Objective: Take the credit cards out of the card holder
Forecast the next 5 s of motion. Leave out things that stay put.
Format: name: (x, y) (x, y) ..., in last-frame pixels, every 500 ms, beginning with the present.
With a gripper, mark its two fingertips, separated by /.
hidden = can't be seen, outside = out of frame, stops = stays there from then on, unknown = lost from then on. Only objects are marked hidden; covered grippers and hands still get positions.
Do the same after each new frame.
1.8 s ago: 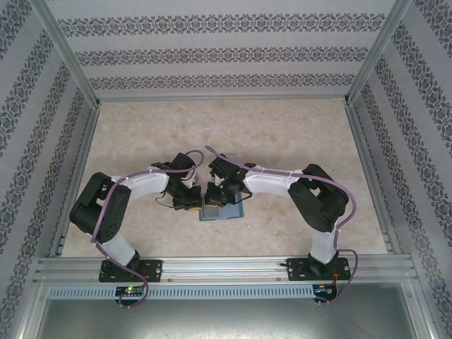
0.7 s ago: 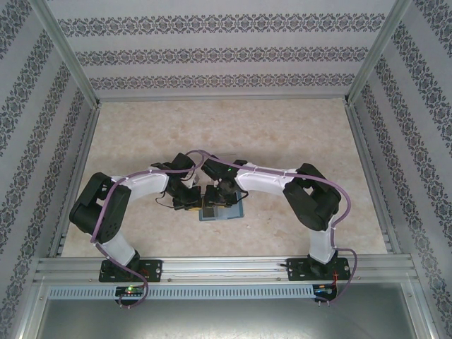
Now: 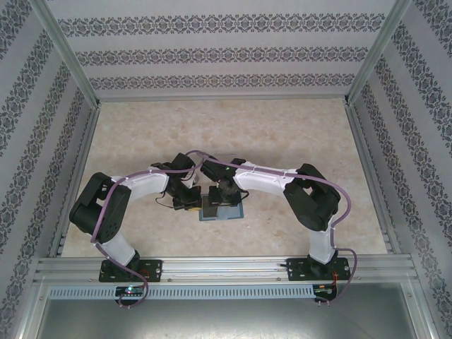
robot's left gripper: (200, 208)/(200, 208) (200, 208)/(200, 208) (200, 208)/(200, 208) (202, 204)/(202, 204) (207, 201)/(207, 201) (212, 202)/(212, 202) stops
robot's right gripper: (215, 206)/(226, 205) (220, 206)/(233, 205) (229, 206)/(242, 205) (235, 208)/(248, 207) (230, 201)/(241, 201) (228, 199)/(231, 200) (239, 203)/(240, 203) (244, 205)/(252, 204) (241, 195)/(247, 195) (218, 200)/(222, 201) (219, 202)/(224, 203)

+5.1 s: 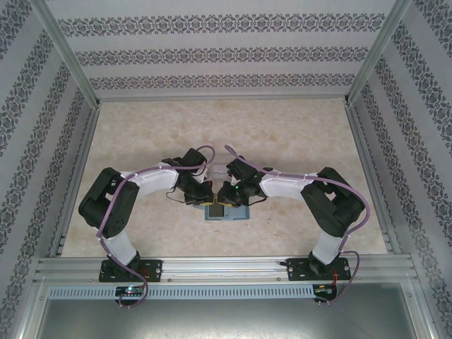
black credit card: (217, 206) (219, 206) (219, 206) (220, 206) (220, 206) (220, 206) (220, 206) (223, 206) (231, 206) stops
robot's right gripper: (219, 202)/(223, 203) (222, 202)/(226, 204) (223, 202)/(228, 203) (225, 203)/(230, 204) (224, 203)/(229, 204) (224, 202)/(228, 203) (225, 203)/(226, 203) (229, 203)/(229, 203) (238, 202)/(238, 202) (236, 202)/(238, 202) (233, 203)/(235, 204)

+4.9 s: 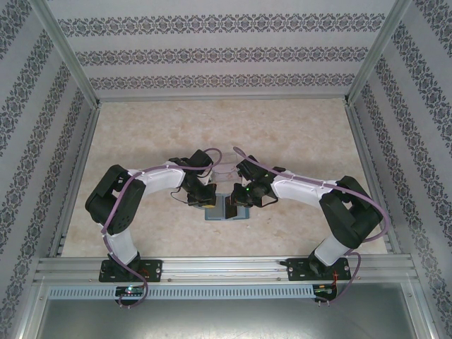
black credit card: (231, 207) (232, 205) (236, 194) (237, 171) (230, 157) (223, 153) (225, 158) stops
robot's left gripper: (213, 206)/(213, 206) (213, 206)/(213, 206) (210, 203)/(210, 203) (206, 206)/(206, 206) (199, 209)/(199, 209) stops
robot's right gripper: (233, 203)/(236, 204) (233, 202)/(234, 202) (238, 190)/(238, 190) (237, 168)/(237, 168) (230, 154)/(230, 154) (223, 151)/(223, 151) (227, 161)/(227, 160) (228, 157)/(228, 152) (227, 154)/(227, 148) stops

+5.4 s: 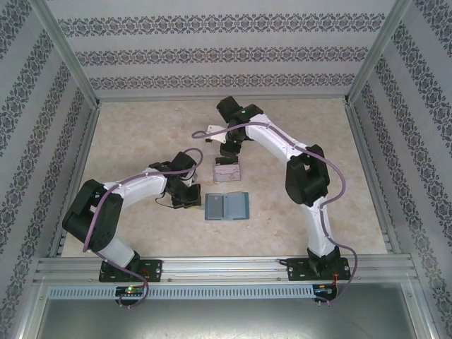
blue card holder: (227, 207) (227, 207) (227, 207) (227, 207) (227, 207) (227, 207) (227, 207) (227, 207) (232, 207) (235, 207) (236, 207)
black credit card: (215, 206) (215, 206) (215, 206) (215, 206) (215, 206) (215, 206) (215, 206) (215, 206) (221, 207) (225, 207) (226, 207)
robot's right gripper: (226, 153)/(228, 147) (227, 161)/(229, 160) (220, 188)/(223, 188) (211, 199)/(214, 200) (209, 203)/(211, 204) (211, 207)/(212, 207) (212, 206)/(216, 207) (216, 206)/(224, 207) (222, 206)/(232, 207) (226, 205)/(239, 205) (232, 205)/(246, 204)

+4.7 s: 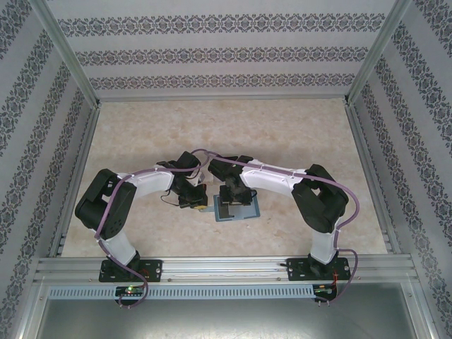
robot's left gripper: (206, 206)/(206, 206) (206, 206)/(206, 206) (206, 206)/(206, 206) (207, 202)/(207, 202) (216, 202)/(216, 202) (216, 206)/(216, 206) (215, 207)/(215, 207) (215, 207)/(215, 207) (215, 207)/(215, 207) (217, 202)/(217, 202) (218, 206)/(218, 206)
robot's right gripper: (227, 205)/(241, 204) (235, 203)/(248, 201) (246, 206)/(259, 205) (248, 207)/(255, 207) (246, 208)/(256, 208) (242, 203)/(249, 203) (226, 203)/(230, 204) (226, 205)/(230, 206) stops

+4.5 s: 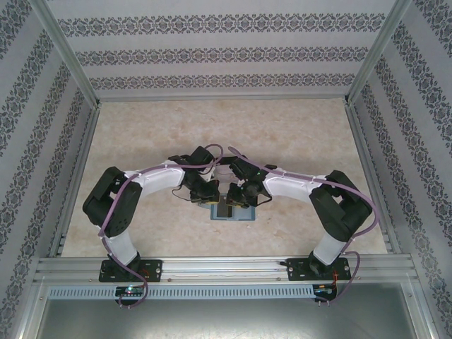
black credit card: (225, 206) (224, 206) (224, 206) (225, 206) (228, 207) (232, 207) (235, 208) (235, 206) (233, 206) (233, 205) (234, 196)
robot's right gripper: (230, 204)/(234, 205) (229, 205)/(233, 206) (228, 205)/(232, 206) (229, 204)/(231, 205) (232, 204)/(232, 205) (241, 204)/(241, 205) (242, 204)/(242, 204) (241, 203)/(241, 203) (236, 202)/(239, 202) (236, 201)/(236, 202) (238, 193)/(239, 193)

